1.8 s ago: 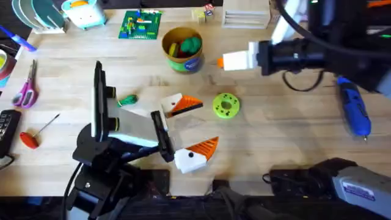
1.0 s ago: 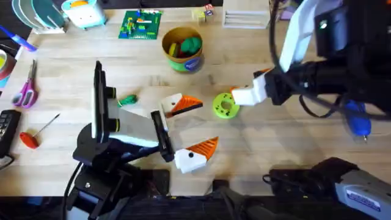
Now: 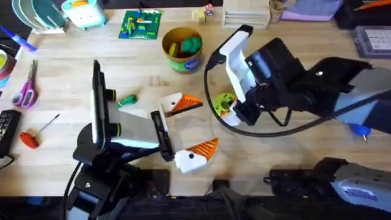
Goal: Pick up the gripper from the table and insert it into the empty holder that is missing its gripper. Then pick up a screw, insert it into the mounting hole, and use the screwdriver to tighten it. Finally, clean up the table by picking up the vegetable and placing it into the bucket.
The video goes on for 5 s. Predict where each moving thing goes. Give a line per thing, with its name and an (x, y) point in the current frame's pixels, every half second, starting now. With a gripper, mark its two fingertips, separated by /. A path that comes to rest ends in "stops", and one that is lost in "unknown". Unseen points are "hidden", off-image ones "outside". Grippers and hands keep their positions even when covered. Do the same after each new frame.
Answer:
right gripper: (222, 106)/(233, 100) (223, 114)/(232, 106) (224, 111)/(227, 108) (233, 97)/(235, 94) (211, 93)/(213, 91) (189, 90)/(192, 88) (171, 89)/(173, 86) (165, 95)/(168, 93) (168, 100)/(170, 98) (171, 103)/(173, 100) (171, 103)/(173, 100)

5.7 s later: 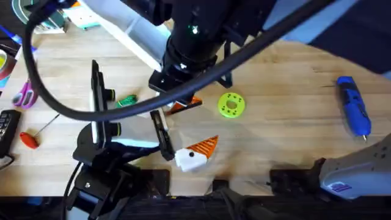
left gripper: (202, 102)/(218, 136) (202, 102)/(218, 136) (202, 102)/(218, 136) (202, 102)/(218, 135) (203, 104)/(217, 133) (205, 109)/(214, 126) (207, 114)/(211, 120) (209, 116)/(210, 118) stops
right gripper: (171, 103)/(173, 100) (170, 103)/(173, 100) (167, 107)/(178, 98) (165, 108)/(180, 95) (172, 102)/(186, 86) (193, 85)/(200, 67) (213, 67)/(213, 48) (236, 83)/(248, 59) (255, 111)/(276, 80) (295, 89)/(308, 70) (324, 73)/(336, 65)

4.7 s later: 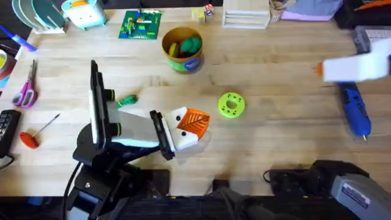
blue electric screwdriver: (354, 108) (354, 108) (354, 108) (354, 108) (355, 108) (356, 108) (361, 100) (374, 76) (354, 45) (280, 34) (200, 38)
right gripper: (318, 70)/(326, 59) (328, 76)/(343, 68) (338, 82)/(359, 77) (346, 87)/(372, 85) (342, 90)/(367, 89) (338, 94)/(363, 94) (347, 85)/(371, 87) (367, 60)/(390, 62) (353, 12)/(373, 14) (277, 12)/(287, 2) (186, 26)/(191, 1)

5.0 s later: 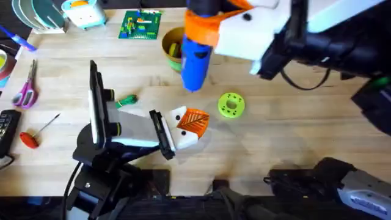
blue electric screwdriver: (200, 38) (172, 53) (166, 56) (168, 57) (168, 58) (168, 59) (179, 45) (204, 15) (266, 47) hidden (272, 57)
right gripper: (186, 26)/(191, 1) (155, 50)/(165, 24) (148, 54)/(160, 29) (150, 54)/(162, 29) (151, 54)/(162, 30) (151, 53)/(162, 31) (162, 37)/(173, 21) (191, 0)/(200, 0) (245, 37)/(253, 26) (253, 62)/(262, 42) (248, 69)/(264, 40)

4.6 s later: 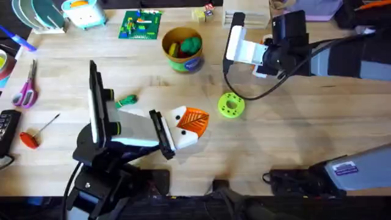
small black screw: (178, 117) (178, 117) (172, 104) (170, 105) (138, 86) (86, 82) hidden hidden hidden hidden hidden
green toy vegetable: (126, 101) (126, 101) (126, 101) (126, 101) (126, 101) (126, 101) hidden hidden (123, 103) (123, 99) (123, 76)
left gripper: (208, 114)/(209, 116) (208, 114)/(209, 116) (202, 103)/(216, 130) (201, 103)/(211, 119) (171, 78)/(199, 100) (121, 79)/(160, 83) (111, 84)/(146, 96) (114, 89)/(139, 104) (117, 95)/(133, 110) (123, 95)/(129, 101) (122, 71)/(128, 76)
right gripper: (253, 66)/(261, 44) (247, 70)/(265, 39) (244, 53)/(252, 44) (242, 55)/(245, 50) (242, 56)/(245, 51) (242, 56)/(245, 52) (242, 58)/(245, 54) (242, 60)/(245, 56) stops

